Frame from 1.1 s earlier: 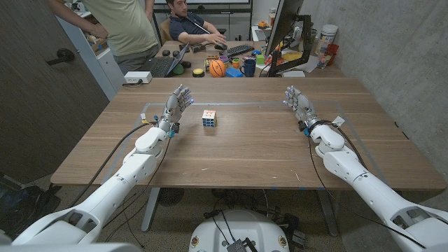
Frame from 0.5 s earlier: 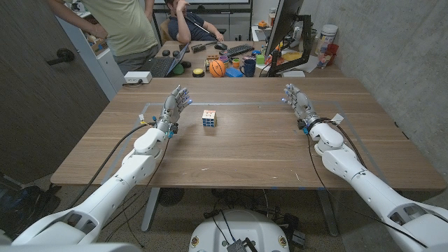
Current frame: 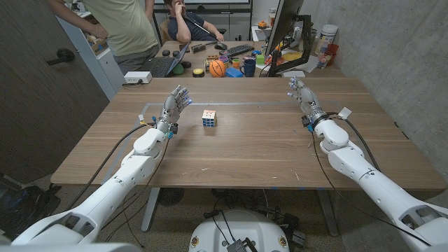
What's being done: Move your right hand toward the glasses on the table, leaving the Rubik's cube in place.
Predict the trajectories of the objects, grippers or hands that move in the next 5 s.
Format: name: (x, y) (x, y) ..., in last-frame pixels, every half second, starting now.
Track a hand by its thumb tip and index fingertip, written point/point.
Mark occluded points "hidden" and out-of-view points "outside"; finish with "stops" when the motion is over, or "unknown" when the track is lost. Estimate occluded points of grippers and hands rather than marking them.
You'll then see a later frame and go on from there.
right robot hand: (295, 78)/(290, 78) (300, 73)/(302, 69) (305, 70)/(308, 66) (308, 69)/(314, 64) (310, 73)/(319, 66) (313, 78)/(324, 67) (316, 83)/(329, 70) (317, 89)/(331, 74) (320, 96)/(333, 80) (324, 103)/(337, 88) (326, 109)/(338, 95)

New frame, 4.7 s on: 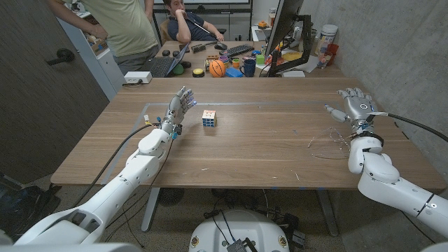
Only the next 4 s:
right robot hand: (326, 106)/(338, 92) (326, 111)/(337, 97) (326, 115)/(336, 102) (326, 119)/(336, 106) (326, 121)/(335, 110) (326, 122)/(334, 113) stops

